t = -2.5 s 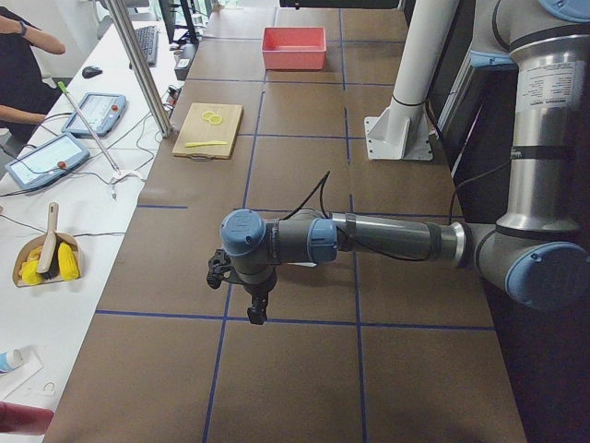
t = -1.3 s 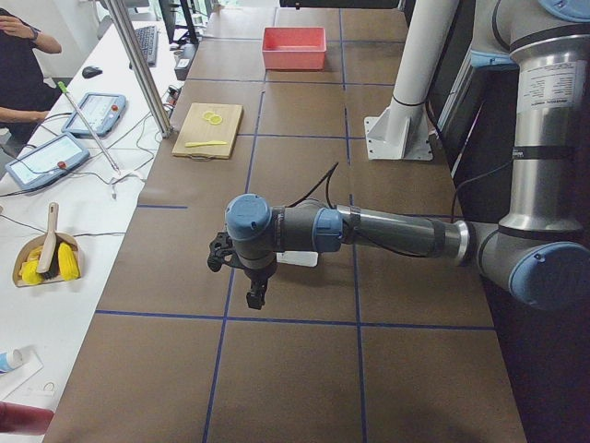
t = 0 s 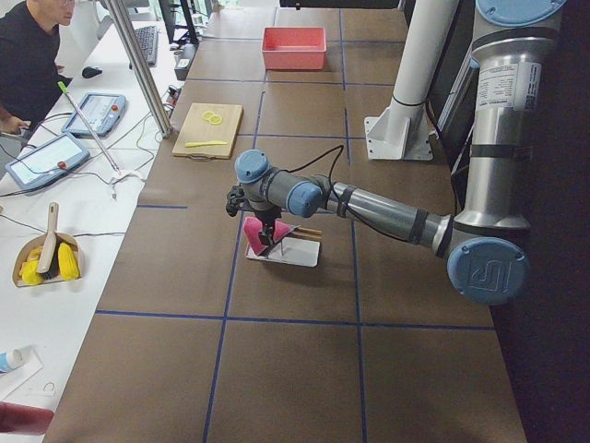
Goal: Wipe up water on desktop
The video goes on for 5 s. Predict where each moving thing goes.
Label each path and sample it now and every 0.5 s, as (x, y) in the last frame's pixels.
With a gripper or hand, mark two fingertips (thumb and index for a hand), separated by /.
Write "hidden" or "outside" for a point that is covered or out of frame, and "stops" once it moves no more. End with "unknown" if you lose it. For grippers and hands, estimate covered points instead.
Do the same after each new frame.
pink cloth: (265, 235) (265, 235) (265, 235) (265, 234) (265, 233) (265, 232) (267, 214) (270, 174) (273, 134) (275, 123) (278, 114)
human hand on the left: (26, 124)/(28, 130) (37, 114)/(40, 119) (47, 104)/(52, 109) stops
robot's left gripper: (272, 243)/(278, 219) (275, 243)/(280, 222) (277, 239)/(280, 228) (275, 238)/(278, 225) (275, 236)/(277, 228) (276, 230)/(276, 229) (274, 205)/(274, 204) (266, 160)/(266, 160) (279, 119)/(279, 118) (280, 105)/(280, 104) (280, 95)/(280, 95)
robot's right gripper: (299, 10)/(299, 4) (299, 11)/(299, 4) (299, 11)/(299, 5) (299, 11)/(299, 5) (299, 11)/(299, 5) (299, 11)/(299, 5) (298, 9)/(297, 3) (295, 9)/(293, 4) (288, 19)/(284, 14) (284, 52)/(280, 47) (294, 75)/(288, 70)

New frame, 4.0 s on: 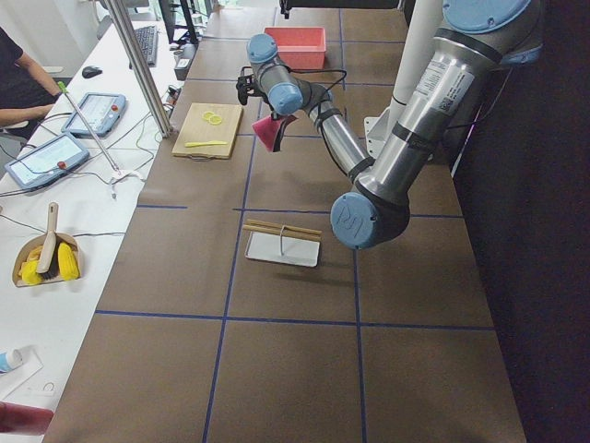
pink cloth: (273, 131) (276, 122) (278, 113) (281, 105) (283, 101) (288, 99) (293, 96) (294, 96) (295, 96) (298, 93) (301, 89)
robot's left gripper: (279, 118)/(279, 117) (280, 104)/(280, 103) (281, 95)/(281, 94) (289, 91)/(288, 90) (291, 86)/(290, 86) (296, 83)/(295, 83) (300, 81)/(300, 81) (300, 81)/(300, 80) (300, 80)/(300, 79) (300, 85)/(294, 69) (284, 84)/(276, 65)
robot's right gripper: (287, 21)/(284, 16) (284, 54)/(280, 50) (295, 76)/(289, 71) (300, 85)/(293, 78) (305, 91)/(297, 83) (306, 94)/(298, 84) (309, 95)/(301, 86) (306, 94)/(302, 89) (304, 91)/(304, 91) (303, 90)/(303, 90) (307, 81)/(307, 81)

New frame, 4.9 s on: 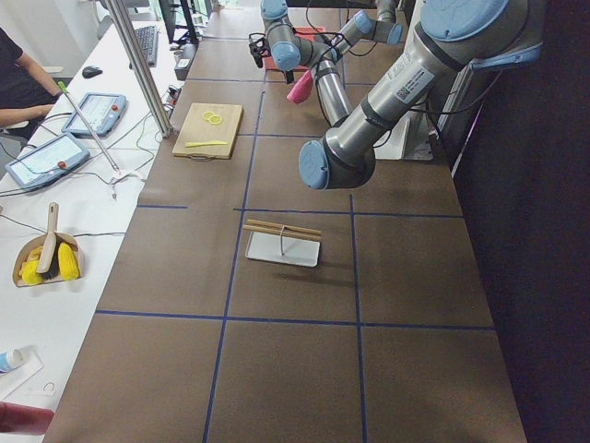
pink cloth: (301, 89) hidden hidden hidden (303, 117) hidden hidden hidden (307, 101) (305, 80) (303, 60)
robot's left gripper: (289, 83)/(281, 65) (272, 94)/(264, 75) (259, 112)/(254, 92) (257, 118)/(252, 98) (256, 124)/(252, 103) (255, 127)/(251, 105) (250, 130)/(247, 109) (240, 145)/(240, 122) (233, 157)/(235, 133) (229, 169)/(234, 146) (227, 183)/(235, 160)
robot's right gripper: (305, 83)/(305, 83) (311, 80)/(311, 80) (312, 82)/(312, 81) (308, 111)/(308, 111) (311, 114)/(311, 114) (314, 87)/(315, 87) (311, 89)/(311, 89) (306, 113)/(306, 113) (309, 106)/(309, 106) (309, 71)/(309, 71) (299, 31)/(300, 31)

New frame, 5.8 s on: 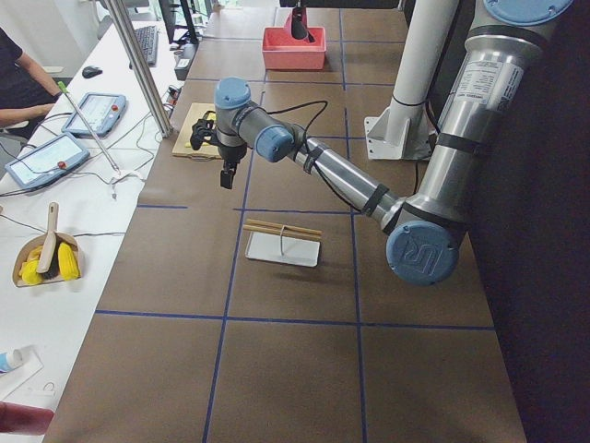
pink cloth: (299, 26) (298, 35) (297, 44) stops
robot's left gripper: (229, 188)/(237, 165) (229, 188)/(237, 165) (229, 188)/(237, 165) (230, 196)/(238, 173) (215, 230)/(231, 207) (218, 275)/(234, 247) (235, 281)/(249, 251) (240, 287)/(254, 257) stops
robot's right gripper: (301, 21)/(301, 21) (299, 29)/(299, 29) (299, 32)/(300, 28) (297, 26)/(298, 18) (294, 11)/(294, 5) (293, 5)/outside stops

